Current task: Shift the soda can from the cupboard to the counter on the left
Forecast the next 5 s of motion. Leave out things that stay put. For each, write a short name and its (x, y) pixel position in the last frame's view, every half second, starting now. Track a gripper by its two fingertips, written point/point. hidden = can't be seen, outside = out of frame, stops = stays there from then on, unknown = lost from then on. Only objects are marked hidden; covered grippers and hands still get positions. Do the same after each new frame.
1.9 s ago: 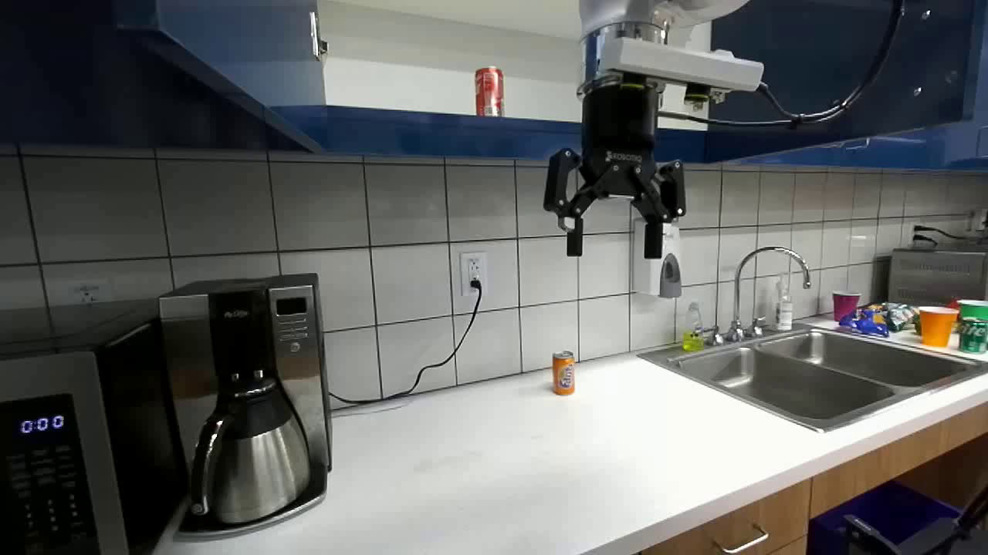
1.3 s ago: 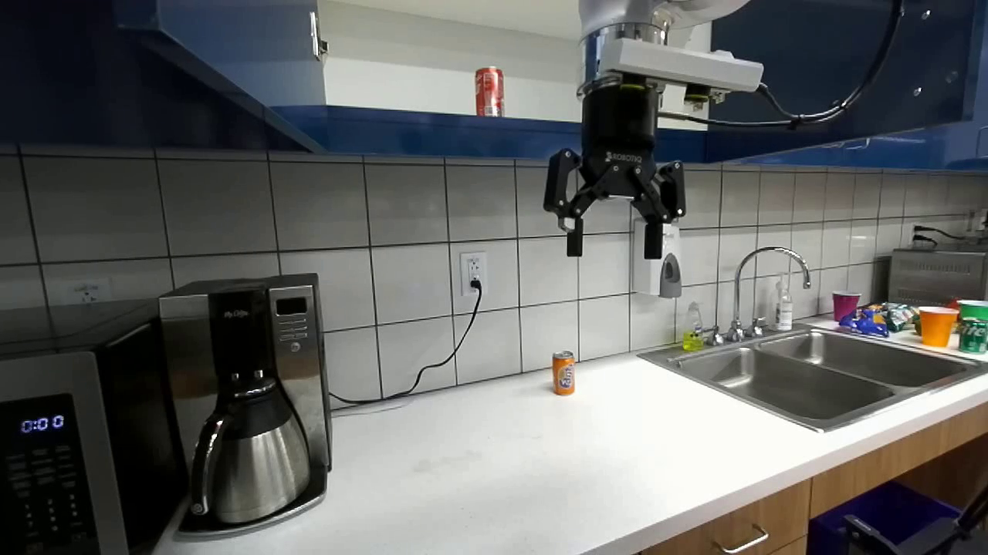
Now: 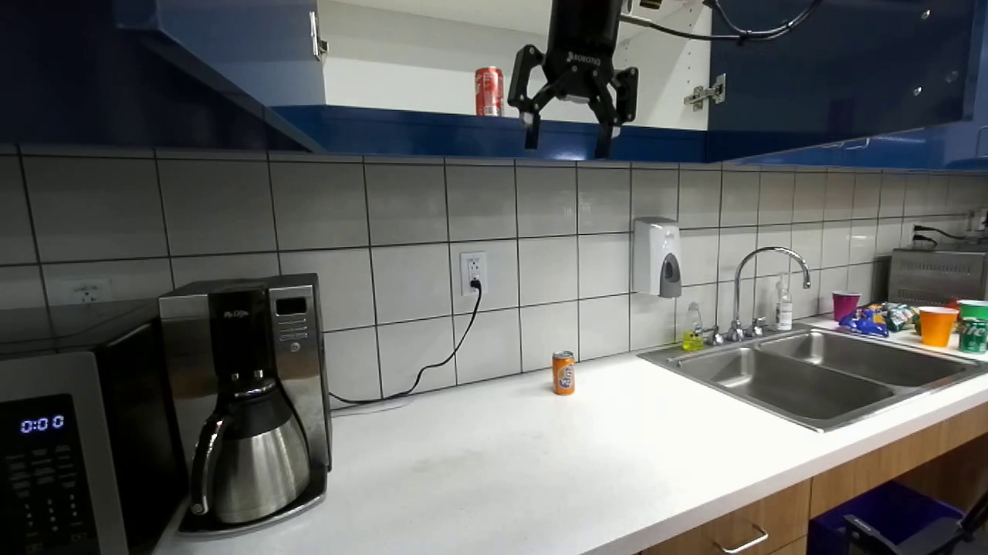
gripper: (597, 159)/(534, 152) (595, 131)/(534, 122) (605, 118)/(548, 109) (589, 113)/(537, 104) (571, 110)/(522, 100) (553, 107)/(505, 96) (548, 98)/(501, 88) (544, 106)/(499, 98) (536, 104)/(492, 97) (530, 98)/(487, 94) (523, 96)/(481, 92)

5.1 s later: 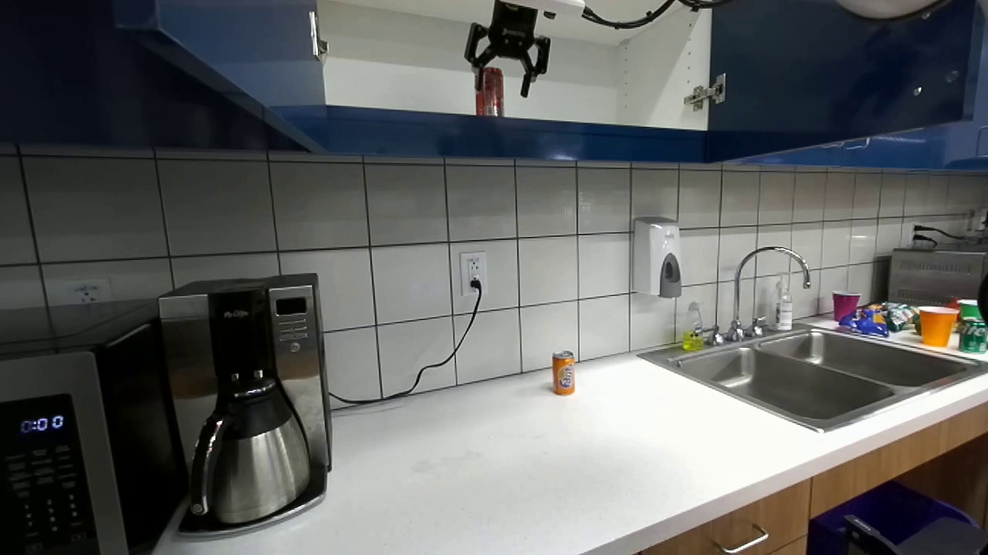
red soda can: (489, 94) (489, 94) (489, 94) (489, 94) (489, 94) (489, 94) (489, 93) (486, 88) (491, 71) (503, 56) (522, 67)
gripper: (522, 96)/(481, 91) (517, 98)/(476, 93) (514, 100)/(473, 95) (514, 100)/(473, 97) (512, 103)/(472, 100) (503, 109)/(477, 107) (502, 109)/(476, 107) (499, 103)/(472, 100) (505, 83)/(477, 79) (518, 69)/(488, 65) (536, 77)/(505, 74)

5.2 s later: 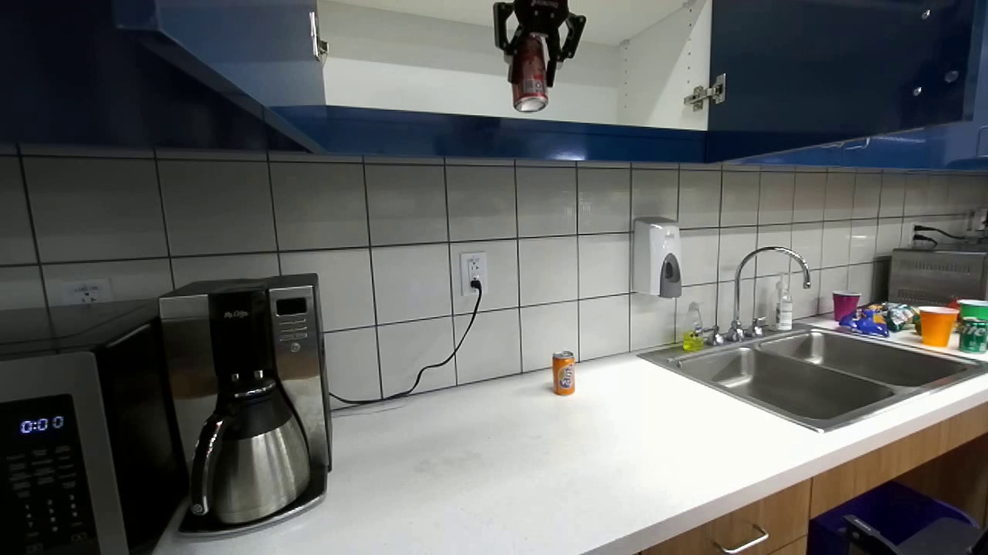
red soda can: (529, 72) (554, 101) (573, 130) (585, 158) (583, 187) (580, 210) (577, 235) (575, 262) (574, 282) stops
gripper: (547, 86)/(514, 83) (572, 115)/(538, 112) (593, 143)/(558, 142) (603, 170)/(570, 170) (602, 197)/(569, 197) (597, 220)/(565, 219) (594, 244)/(562, 245) (592, 273)/(560, 274) (592, 293)/(560, 293) stops

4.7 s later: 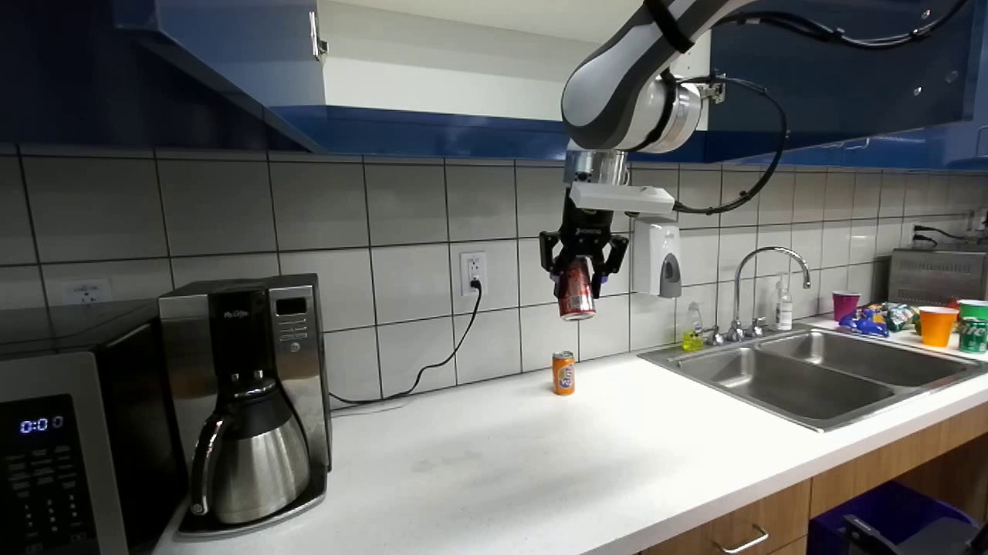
red soda can: (574, 288) (574, 288) (574, 295) (569, 313) (565, 338) (562, 362) (567, 381) (571, 394) (565, 411) (559, 422) (555, 426)
gripper: (592, 297)/(560, 297) (592, 297)/(560, 297) (592, 303)/(561, 304) (586, 320)/(555, 321) (581, 344)/(552, 347) (578, 368)/(549, 371) (582, 386)/(554, 389) (586, 398)/(558, 402) (579, 414)/(553, 419) (572, 426)/(546, 431) (570, 429)/(544, 433)

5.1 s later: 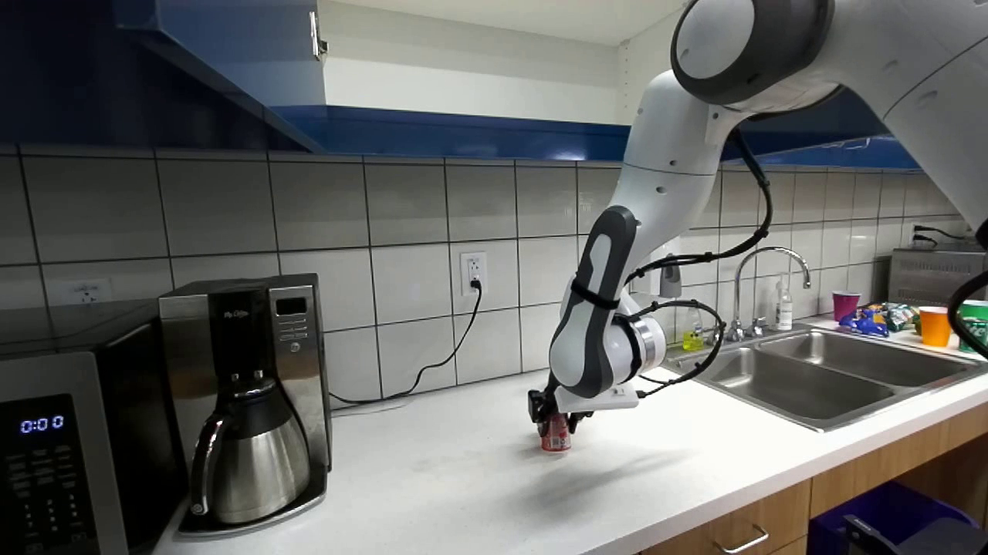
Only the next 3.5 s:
gripper: (569, 430)/(543, 434) (567, 431)/(540, 435) (572, 428)/(534, 434) (570, 430)/(530, 436) (568, 437)/(527, 444) (566, 429)/(524, 437) (567, 413)/(523, 420) (567, 396)/(524, 403)

